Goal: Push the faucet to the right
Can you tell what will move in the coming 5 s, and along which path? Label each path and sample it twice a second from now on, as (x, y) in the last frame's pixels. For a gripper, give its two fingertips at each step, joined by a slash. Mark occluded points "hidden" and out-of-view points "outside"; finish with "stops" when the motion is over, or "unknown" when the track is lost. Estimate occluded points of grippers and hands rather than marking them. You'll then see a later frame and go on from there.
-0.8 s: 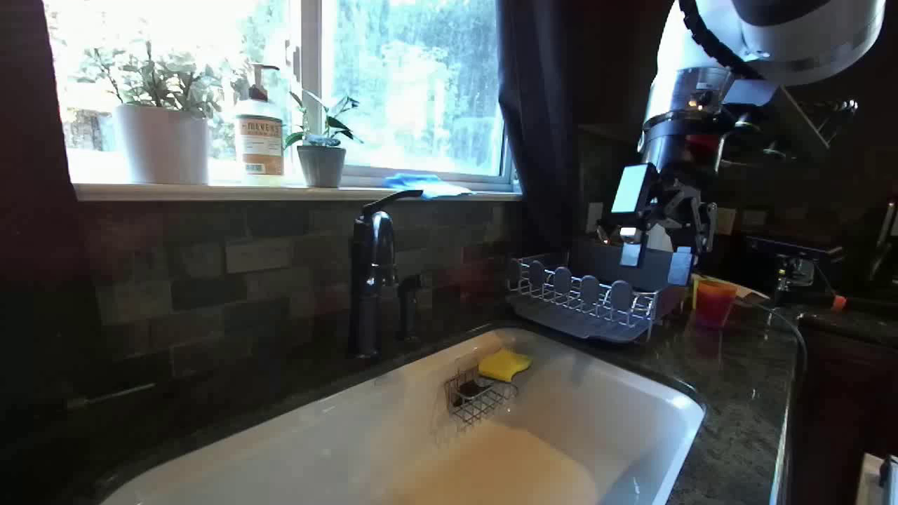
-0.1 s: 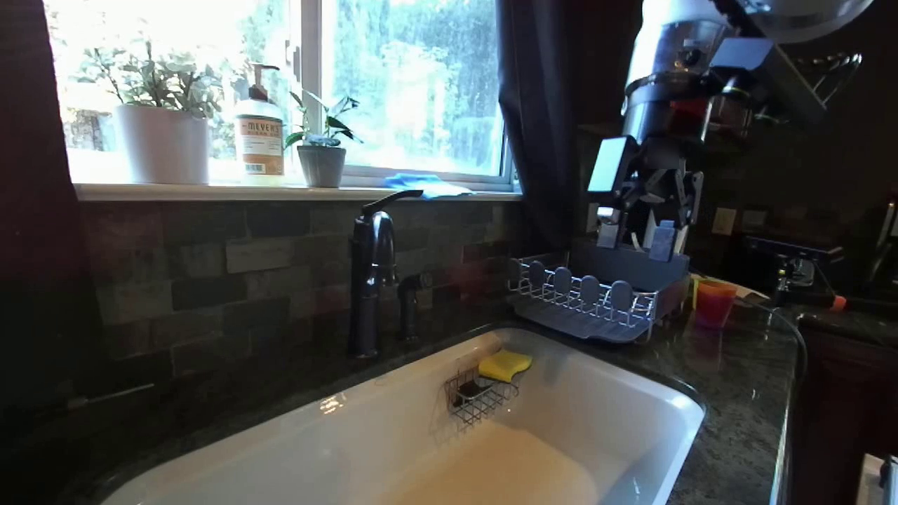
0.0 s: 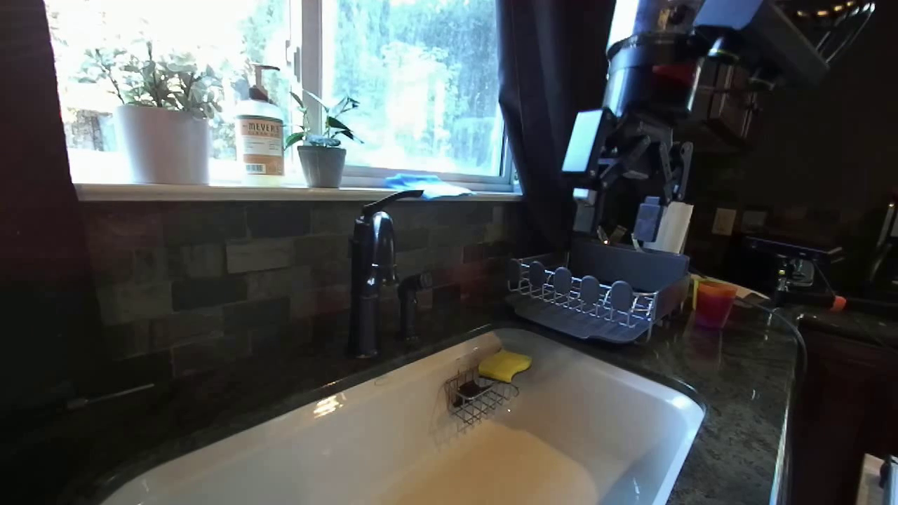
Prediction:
black faucet spout: (382, 251) (382, 251) (382, 251) (382, 251) (382, 251) (391, 250) (414, 246) (438, 240) (449, 236) stops
gripper: (640, 241)/(586, 236) (543, 188)/(479, 188) (413, 205)/(386, 203) (354, 229)/(353, 229) (366, 234)/(365, 234) (369, 236)/(368, 236) (418, 238)/(417, 238) (463, 237)/(463, 238) (490, 231)/(490, 231) (498, 228)/(498, 228) (519, 223)/(519, 223)

